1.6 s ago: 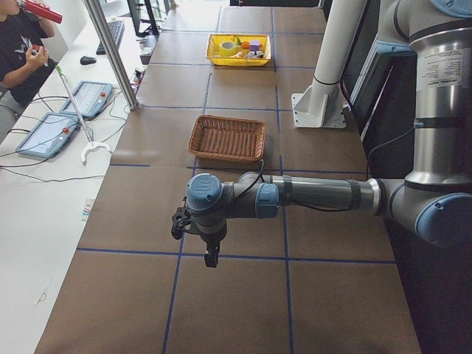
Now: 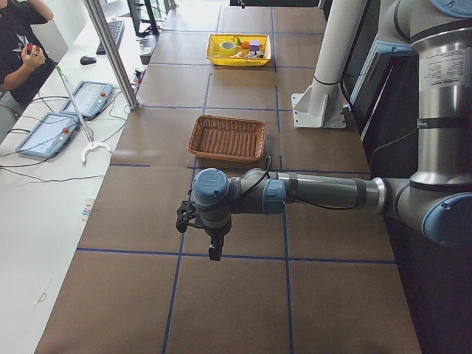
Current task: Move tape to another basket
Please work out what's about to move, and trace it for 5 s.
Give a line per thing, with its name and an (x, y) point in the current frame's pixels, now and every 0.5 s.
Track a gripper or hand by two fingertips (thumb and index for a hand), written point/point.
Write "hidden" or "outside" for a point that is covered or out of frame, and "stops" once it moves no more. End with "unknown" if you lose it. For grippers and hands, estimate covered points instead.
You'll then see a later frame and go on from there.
yellow tape roll: (228, 49) (228, 49) (228, 49) (228, 49) (228, 49) (228, 49) (228, 48) (228, 45) (230, 42) (239, 46) (249, 48)
red bottle: hidden hidden hidden (43, 10) (50, 19) (57, 28) (62, 22) (74, 12) (86, 9) stops
human hand on the left: (25, 47)/(34, 46) (27, 44)/(36, 43) (28, 41)/(37, 40) (33, 37)/(41, 36) (42, 32)/(48, 29) (51, 28)/(55, 23) (52, 25)/(57, 24) (50, 38)/(54, 41) (49, 58)/(52, 61) outside outside
human hand on the right: outside outside outside (38, 13)/(43, 6) (45, 21)/(50, 15) (52, 29)/(58, 24) (56, 20)/(63, 22) (66, 8)/(74, 15) (79, 5)/(87, 12) outside outside
robot's left gripper: (219, 255)/(223, 229) (222, 253)/(227, 226) (225, 253)/(229, 226) (225, 252)/(229, 225) (224, 250)/(229, 224) (224, 250)/(229, 223) (224, 250)/(229, 223) (223, 239)/(228, 213) (214, 201)/(219, 175) (206, 142)/(209, 117) (214, 100)/(215, 78)
robot's right gripper: (243, 11)/(240, 6) (242, 18)/(238, 14) (237, 31)/(235, 26) (231, 40)/(230, 34) (230, 47)/(228, 42) (230, 49)/(229, 45) (230, 48)/(229, 47) (228, 44)/(228, 43) (231, 45)/(232, 45) (245, 60)/(246, 61) (252, 54)/(253, 56)

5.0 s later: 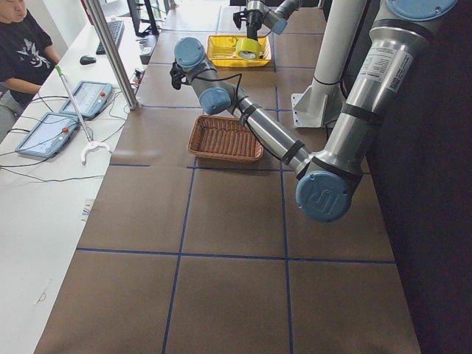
yellow tape roll: (249, 49) (251, 42) (254, 35) (258, 28) (264, 22) (267, 23) (266, 25) (269, 27) (271, 28) stops
robot's left gripper: (213, 101)/(214, 79) (222, 86)/(223, 65) (232, 69)/(230, 46) (245, 45)/(241, 22) (251, 34)/(247, 12) (256, 33)/(251, 13) (267, 35)/(264, 15) (271, 33)/(267, 14) (271, 31)/(268, 12) (274, 31)/(271, 13) (273, 23)/(272, 18)
robot's right gripper: (251, 55)/(252, 56) (253, 50)/(254, 52) (257, 43)/(257, 46) (262, 38)/(263, 41) (267, 34)/(269, 37) (269, 35)/(270, 38) (270, 36)/(271, 39) (272, 37)/(273, 40) (276, 39)/(277, 42) stops

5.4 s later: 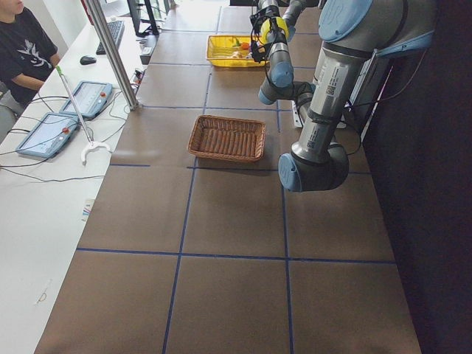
yellow tape roll: (274, 30) (266, 38) (258, 45) (252, 67) (246, 93) (237, 114) (229, 132) (230, 136) (231, 140) stops
robot's left gripper: (272, 20)/(272, 20) (272, 18)/(272, 18) (262, 30)/(262, 30) (245, 59)/(245, 59) (243, 88)/(243, 87) (236, 113)/(236, 113) (228, 130)/(228, 130) (230, 135)/(230, 134) (231, 136)/(231, 135) (232, 137)/(232, 135) (230, 133)/(229, 125)
robot's right gripper: (275, 36)/(280, 48) (274, 32)/(279, 47) (259, 28)/(264, 43) (244, 31)/(248, 42) (238, 31)/(241, 39) (235, 33)/(238, 37) stops

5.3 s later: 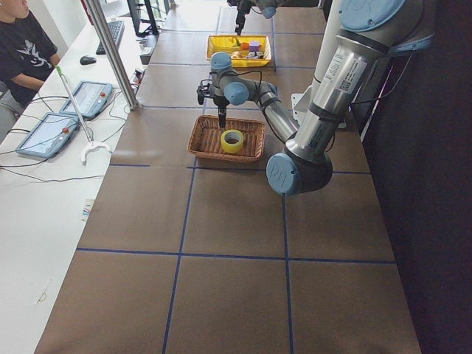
robot's left gripper: (223, 128)/(223, 114) (206, 138)/(213, 124) (182, 188)/(195, 170) (192, 240)/(202, 214) (212, 245)/(216, 218) (207, 244)/(212, 218) (200, 244)/(207, 218) (207, 250)/(213, 224) (213, 253)/(219, 227) stops
robot's right gripper: (237, 35)/(239, 38) (234, 30)/(233, 29) (238, 16)/(235, 12) (237, 5)/outside stops

